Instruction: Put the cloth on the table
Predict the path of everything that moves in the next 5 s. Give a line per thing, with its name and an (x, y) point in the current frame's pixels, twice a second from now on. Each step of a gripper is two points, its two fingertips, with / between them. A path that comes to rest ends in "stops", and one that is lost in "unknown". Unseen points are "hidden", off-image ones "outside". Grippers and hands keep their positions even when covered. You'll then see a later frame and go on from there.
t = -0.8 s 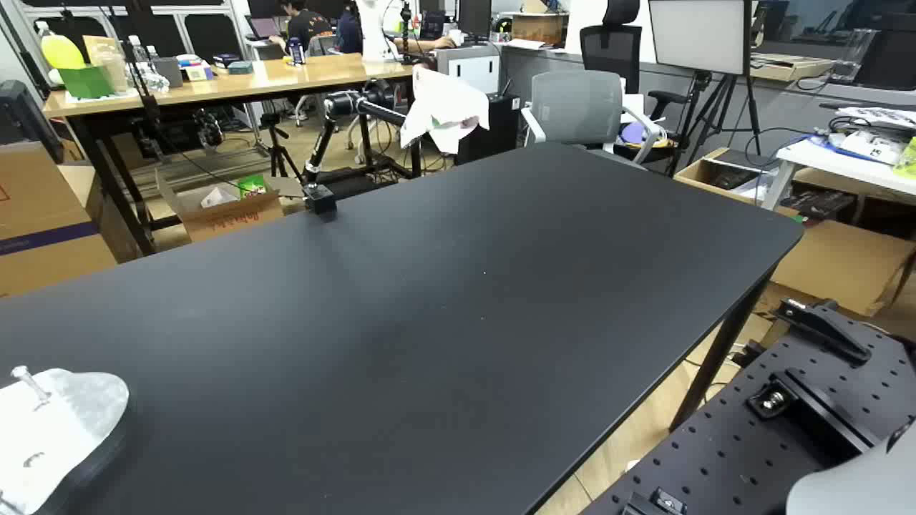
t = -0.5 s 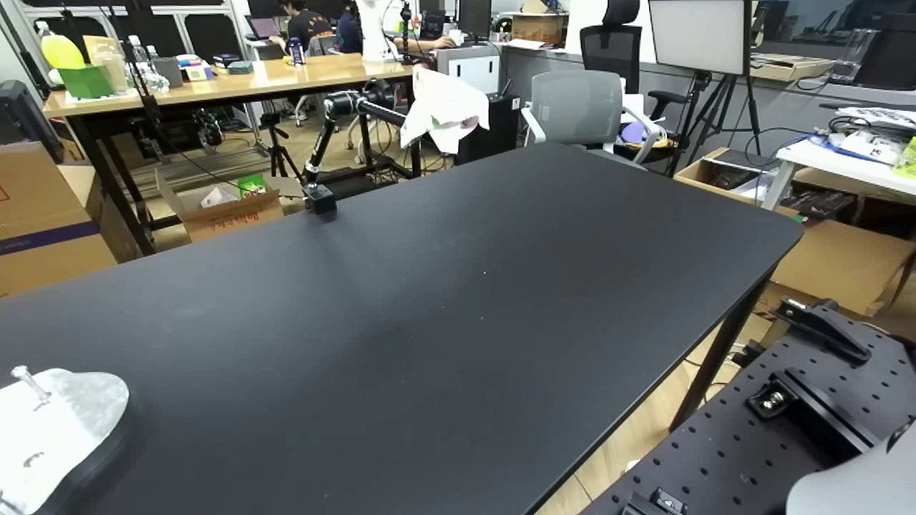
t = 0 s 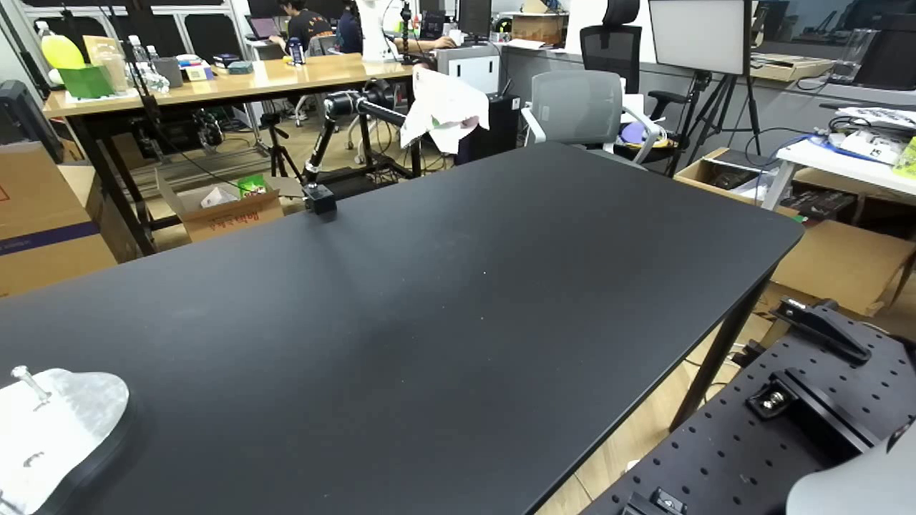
white patterned cloth: (445, 109) (445, 109) (445, 109) (445, 109) (445, 109) (445, 109) (445, 109) (445, 110) (443, 107) (458, 82) (503, 65)
black robot gripper: outside outside outside outside outside (418, 8)/(471, 17) (417, 56)/(467, 50) (417, 71)/(448, 67) (418, 73)/(434, 71) (447, 38)/(456, 36) (500, 14)/(508, 13)

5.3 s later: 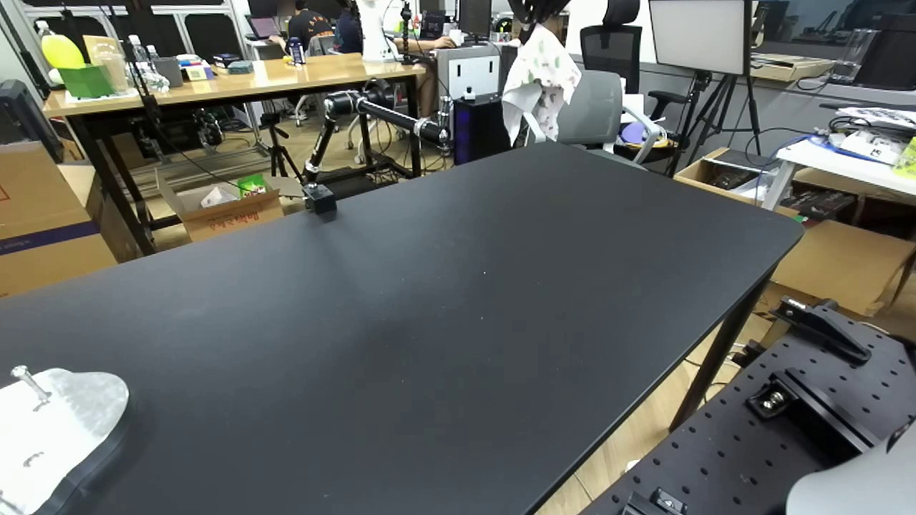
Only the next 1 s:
white patterned cloth: (540, 82) (532, 127) (524, 172)
black robot gripper: (531, 31)/(540, 29) (522, 82)/(531, 79) (513, 133)/(522, 129)

